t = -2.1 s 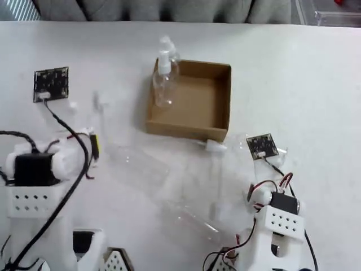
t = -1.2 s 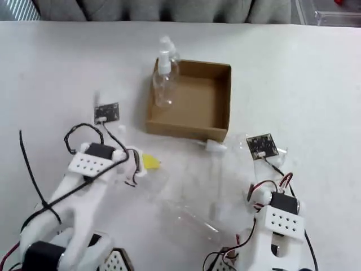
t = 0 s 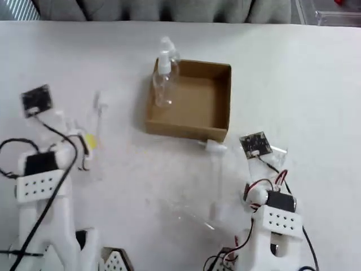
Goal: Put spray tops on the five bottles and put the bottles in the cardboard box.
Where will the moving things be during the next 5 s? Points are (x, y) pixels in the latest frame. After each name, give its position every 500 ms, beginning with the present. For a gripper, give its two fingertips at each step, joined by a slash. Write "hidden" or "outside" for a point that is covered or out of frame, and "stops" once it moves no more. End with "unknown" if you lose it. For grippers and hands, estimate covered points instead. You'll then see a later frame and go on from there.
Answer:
clear plastic bottle: (86, 151) (59, 147) (31, 142) (9, 138) (6, 139) (6, 140) (10, 143) (14, 146) (29, 144) (45, 139) (51, 138)
left gripper: (71, 146)/(96, 141) (46, 140)/(68, 134) (20, 135)/(40, 126) (0, 131)/(16, 121) (0, 134)/(11, 123) (0, 137)/(11, 125) (1, 139)/(17, 129) (1, 142)/(23, 132) (16, 141)/(40, 131) (33, 133)/(57, 125) (38, 130)/(63, 123)
right gripper: (250, 191)/(258, 189) (204, 174)/(211, 171) (157, 158)/(164, 154) (119, 141)/(126, 136) (113, 123)/(122, 119) (110, 113)/(121, 108) (111, 114)/(123, 109) (112, 114)/(126, 109) (103, 119)/(118, 112) (100, 116)/(115, 110) (98, 109)/(113, 108)

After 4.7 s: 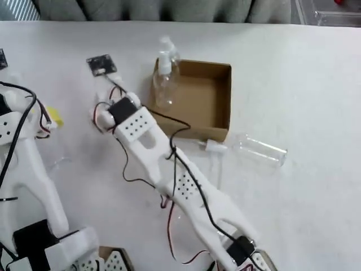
clear plastic bottle: (51, 138) (51, 138) (51, 138) (48, 140) (45, 142) (27, 147) (12, 151) (7, 154) (1, 167) (0, 181) hidden
white spray top: (103, 113) (100, 112) (98, 110) (97, 109) stops
left gripper: (38, 130)/(63, 123) (38, 130)/(63, 123) (38, 130)/(63, 123) (36, 132)/(62, 125) (33, 135)/(61, 126) (16, 142)/(42, 133) (2, 148)/(27, 138) (0, 150)/(19, 139) (0, 155)/(5, 142) outside outside
right gripper: (100, 113)/(115, 108) (97, 106)/(112, 107) (101, 105)/(111, 105) (119, 97)/(128, 96) (140, 89)/(149, 86) (123, 97)/(132, 94) (110, 105)/(119, 101) (113, 108)/(121, 104) (112, 108)/(120, 104) (114, 110)/(122, 106) (116, 106)/(124, 102)

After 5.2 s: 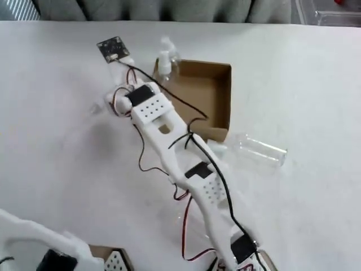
clear plastic bottle: hidden (45, 152) (90, 163) (126, 173) (124, 171) (120, 171) (117, 172) stops
left gripper: outside (33, 149)/(60, 141) (82, 151)/(111, 148) (117, 161)/(143, 164) (110, 150)/(141, 151) (102, 127)/(135, 130) (92, 97)/(124, 103) (92, 98)/(120, 105) (93, 100)/(101, 103) (113, 88)/(121, 88) (148, 108)/(155, 111)
right gripper: (116, 104)/(124, 100) (131, 117)/(139, 113) (164, 133)/(173, 129) (240, 152)/(249, 151) (263, 185)/(272, 185) (272, 198)/(281, 199) stops

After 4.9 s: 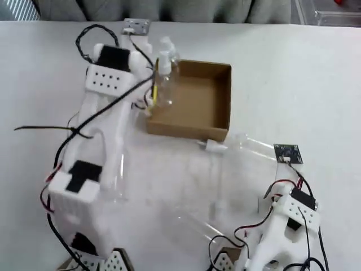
clear plastic bottle: (117, 172) (117, 172) (117, 172) (117, 172) (117, 172) (117, 172) (117, 172) (117, 172) (116, 172) (110, 168) (102, 163)
left gripper: (143, 99)/(151, 101) (165, 147)/(172, 149) (174, 168)/(188, 171) (174, 172)/(196, 177) (134, 164)/(163, 167) (106, 158)/(139, 159) (103, 157)/(134, 158) (107, 160)/(135, 162) (108, 160)/(135, 163) (102, 159)/(126, 159) (93, 157)/(118, 153)
right gripper: (270, 200)/(279, 201) (270, 200)/(279, 201) (270, 200)/(279, 201) (270, 200)/(279, 201) (270, 200)/(279, 201) (270, 200)/(279, 201) (270, 200)/(279, 201) (270, 200)/(279, 201) (270, 200)/(279, 201) (271, 194)/(280, 194) (252, 181)/(263, 181)

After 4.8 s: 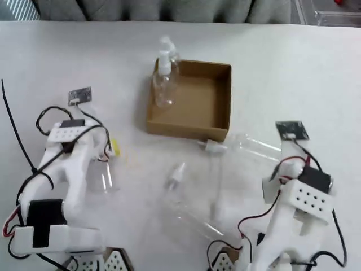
clear plastic bottle: (103, 164) (101, 163) (99, 162) (99, 161) (99, 160) (97, 154) (126, 125) (157, 136) (154, 145) stops
white spray top: (175, 180) (175, 180) (175, 180) hidden hidden hidden (254, 110) (290, 85) (241, 93) (188, 81) (177, 82)
clear plastic bottle: (196, 222) (196, 222) (196, 222) (198, 222) (204, 217) (211, 210) stops
left gripper: (94, 158)/(118, 154) (92, 157)/(117, 153) (91, 156)/(115, 152) (91, 155)/(115, 151) (90, 153)/(114, 149) (87, 143)/(112, 140) (115, 119)/(148, 121) (144, 120)/(177, 129) (143, 125)/(178, 135) (143, 126)/(177, 137) (144, 127)/(177, 138)
right gripper: (273, 184)/(283, 185) (220, 177)/(233, 175) (175, 173)/(191, 168) (167, 176)/(183, 172) (182, 163)/(192, 161) (214, 125)/(227, 124) (252, 98)/(270, 100) (295, 64)/(315, 64) (244, 79)/(266, 71) (187, 61)/(209, 53) (173, 58)/(196, 53)

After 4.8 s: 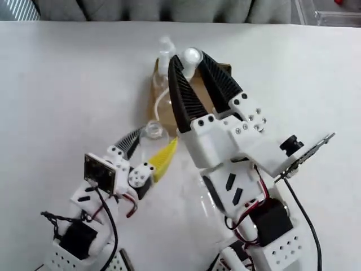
clear plastic bottle: (154, 147) (155, 147) (155, 148) (155, 148) (155, 148) (155, 148) (155, 149) (155, 149) (154, 147) (151, 133) (156, 109)
white spray top: (178, 80) (175, 86) (171, 91) (158, 110) (157, 119) (156, 119) (155, 121) (155, 121) (155, 118) (149, 101) (148, 71)
left gripper: (144, 126)/(177, 138) (144, 127)/(177, 139) (145, 128)/(178, 140) (145, 128)/(178, 141) (145, 128)/(178, 141) (145, 128)/(178, 141) (145, 128)/(178, 141) (145, 128)/(178, 141) (143, 126)/(177, 138) (138, 112)/(173, 120) (141, 84)/(178, 88)
right gripper: (175, 55)/(199, 50) (171, 62)/(192, 56) (166, 68)/(186, 62) (148, 94)/(170, 86) (155, 104)/(182, 88) (163, 82)/(170, 78) (154, 76)/(160, 75) (161, 86)/(167, 84) (172, 104)/(178, 101) (172, 126)/(178, 123) (154, 142)/(160, 139)

